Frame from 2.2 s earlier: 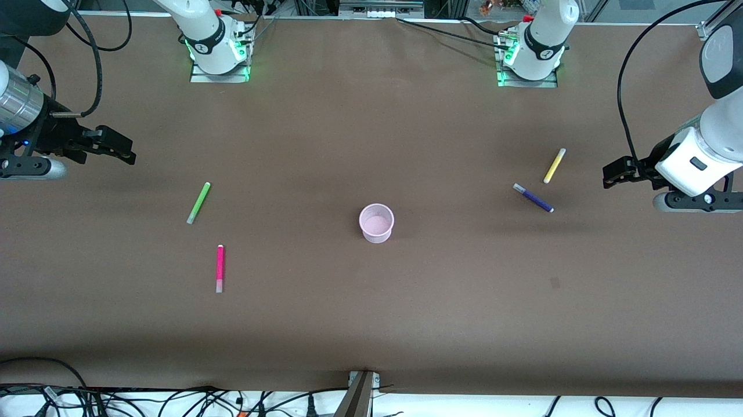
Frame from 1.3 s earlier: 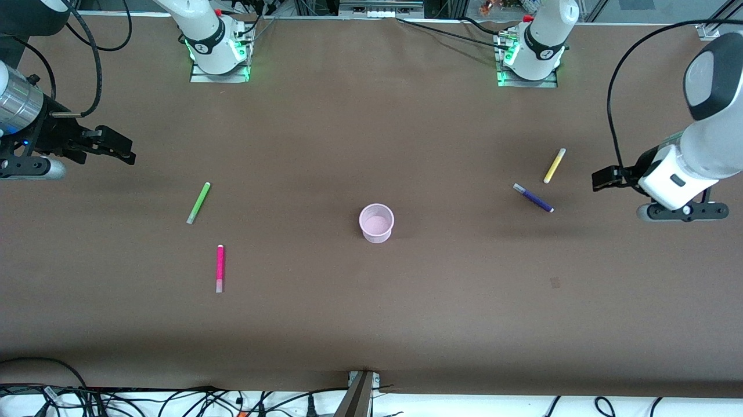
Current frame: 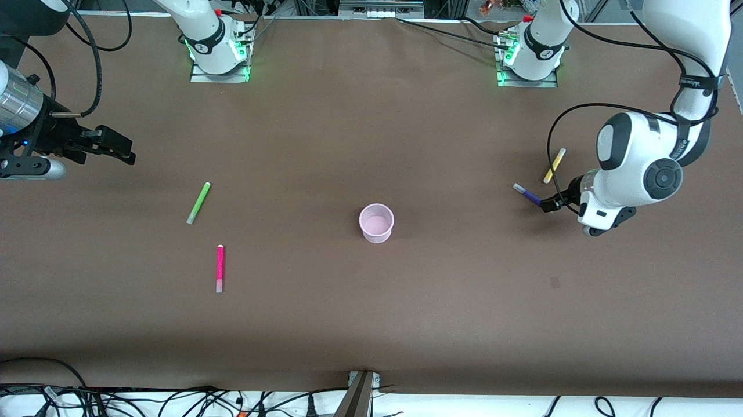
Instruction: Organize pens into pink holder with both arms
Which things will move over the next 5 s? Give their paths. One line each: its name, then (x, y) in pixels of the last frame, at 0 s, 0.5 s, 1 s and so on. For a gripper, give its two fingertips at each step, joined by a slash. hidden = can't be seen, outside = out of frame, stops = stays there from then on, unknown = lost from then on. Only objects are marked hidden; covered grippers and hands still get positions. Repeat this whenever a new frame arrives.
purple pen: (534, 198) (534, 198) (534, 198) (534, 198) (534, 198) (533, 198) (534, 200) (517, 196) (478, 184) (442, 181) (416, 195)
robot's left gripper: (542, 203)/(569, 188) (535, 208)/(558, 191) (529, 208)/(547, 195) (525, 206)/(541, 195) (524, 205)/(541, 194) (526, 205)/(540, 196) (530, 203)/(534, 200) (519, 205)/(524, 202) (478, 189)/(482, 183) (430, 179)/(432, 173) (417, 204)/(419, 198)

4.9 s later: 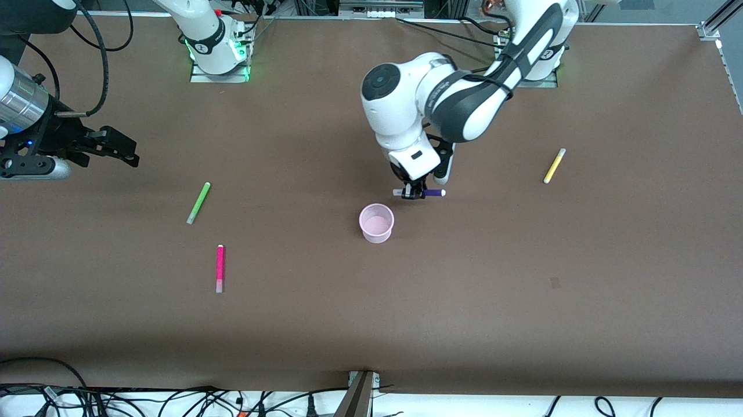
purple pen: (419, 192) (408, 203) (401, 208) (395, 212) (389, 215) (379, 225) (379, 218) stops
pink pen: (219, 269) (219, 269) (219, 269) (219, 269) (219, 269) (219, 269) (219, 269) (219, 269) (220, 268) (242, 258) (295, 236)
robot's left gripper: (419, 197)/(421, 191) (409, 208)/(411, 203) (404, 213)/(406, 208) (395, 213)/(398, 208) (391, 215)/(397, 206) (387, 218)/(402, 196) (422, 211)/(445, 180) (498, 201)/(534, 177) (554, 180)/(598, 174) (591, 186)/(632, 188) (609, 170)/(653, 172)
robot's right gripper: (90, 163)/(135, 163) (96, 164)/(142, 164) (105, 183)/(149, 184) (129, 205)/(170, 205) (170, 236)/(205, 235) (204, 251)/(233, 250) (209, 253)/(232, 253) (212, 253)/(227, 253) (218, 253)/(223, 253) (236, 243)/(242, 244) (305, 216)/(309, 218)

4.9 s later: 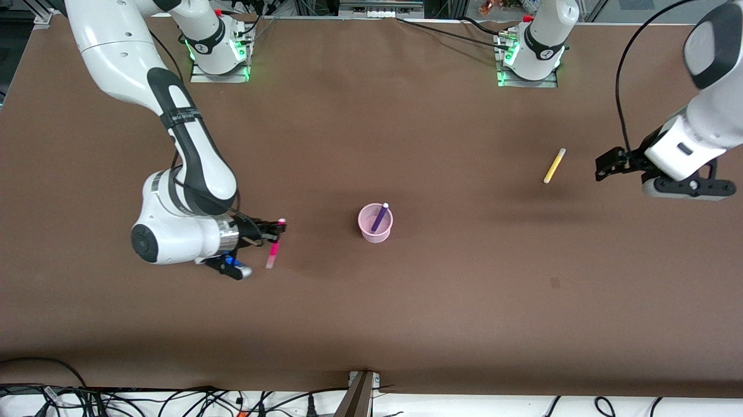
pink pen: (275, 243) (343, 218) (381, 216) (382, 224) (385, 224) (388, 225) (387, 225) (382, 224) stops
robot's left gripper: (599, 176)/(641, 179) (617, 168)/(663, 170) (607, 167)/(653, 171) (611, 171)/(657, 174) (608, 172)/(654, 176) (608, 173)/(653, 178) (607, 175)/(652, 179) (607, 175)/(652, 179) stops
robot's right gripper: (279, 225)/(284, 227) (358, 197)/(362, 201) (391, 203)/(393, 209) (393, 217)/(394, 223) (402, 219)/(403, 225) (402, 219)/(402, 225) (394, 220)/(394, 226) (393, 220)/(393, 227) (388, 213)/(386, 239) (354, 218)/(359, 249) (270, 203)/(288, 227)

